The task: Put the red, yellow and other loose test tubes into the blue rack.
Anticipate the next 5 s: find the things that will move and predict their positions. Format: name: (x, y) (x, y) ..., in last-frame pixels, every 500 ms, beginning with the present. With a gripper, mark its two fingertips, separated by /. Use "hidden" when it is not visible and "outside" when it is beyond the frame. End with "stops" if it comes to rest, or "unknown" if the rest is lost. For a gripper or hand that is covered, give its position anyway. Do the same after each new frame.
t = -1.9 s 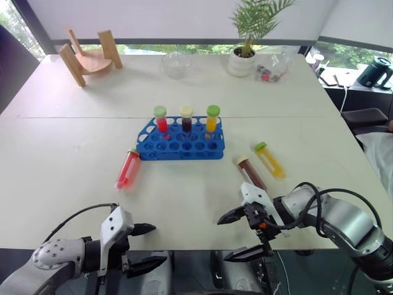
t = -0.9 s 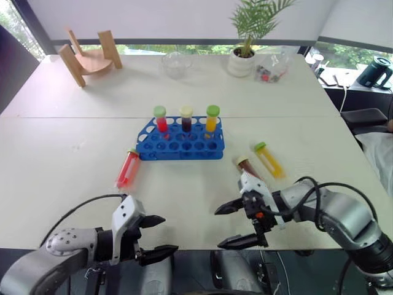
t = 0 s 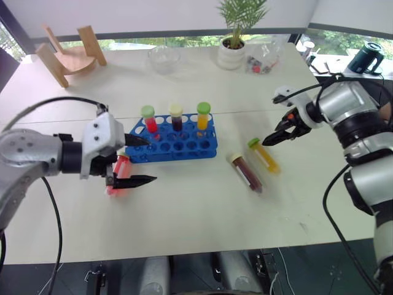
yellow test tube with green cap: (264, 155) (276, 153) (232, 108) (214, 113) (207, 124) (207, 127) (209, 134) (205, 136) (204, 136) (203, 137) hidden
brown test tube with cream cap: (246, 173) (247, 172) (245, 171) (244, 170) (244, 170) hidden (247, 171) (243, 171) (245, 169) (208, 138) (181, 127)
left gripper: (150, 143)/(157, 178) (150, 154)/(158, 186) (131, 154)/(140, 183) (124, 141)/(133, 168) (124, 141)/(132, 166) (124, 142)/(133, 168) (134, 143)/(142, 171) (150, 152)/(156, 184) (154, 158)/(163, 190) (132, 150)/(145, 179) (124, 144)/(135, 170)
right gripper: (273, 133)/(262, 144) (265, 139)/(259, 149) (225, 85)/(216, 98) (219, 89)/(205, 96) (213, 101)/(200, 108) (211, 106)/(198, 114) (228, 98)/(208, 118) (246, 143)/(237, 155) (243, 159)/(237, 166) (206, 125)/(197, 139) (183, 113)/(169, 121)

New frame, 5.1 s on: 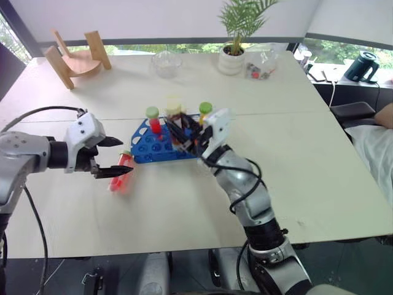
brown test tube with cream cap: (176, 127) (176, 127) (176, 128) (180, 129) (184, 131) (182, 136) (182, 136) (185, 135) (182, 135) (189, 135) (188, 135)
red test tube with green cap: (121, 171) (120, 172) (120, 172) (121, 172) (122, 171) (120, 172) (120, 172) (120, 171) (106, 160) (157, 121) (158, 118)
left gripper: (123, 143)/(134, 168) (126, 146)/(136, 172) (125, 145)/(136, 171) (127, 144)/(137, 170) (129, 144)/(139, 169) (128, 152)/(132, 165) (126, 167)/(123, 164) (130, 165)/(128, 160) (119, 154)/(116, 149) (154, 107)/(165, 112) (155, 105)/(166, 111)
right gripper: (180, 112)/(164, 119) (179, 116)/(165, 123) (179, 116)/(165, 124) (184, 118)/(167, 125) (191, 119)/(170, 127) (190, 131)/(177, 157) (185, 154)/(192, 197) (187, 166)/(188, 206) (197, 165)/(197, 202) (216, 134)/(209, 162) (220, 134)/(214, 160)

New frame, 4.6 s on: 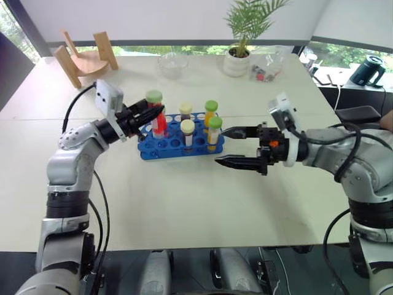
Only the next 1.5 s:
red test tube with green cap: (157, 114) (158, 119) (160, 123) (161, 127)
left gripper: (154, 101)/(165, 106) (156, 106)/(166, 112) (158, 112)/(168, 118) (159, 116)/(170, 122)

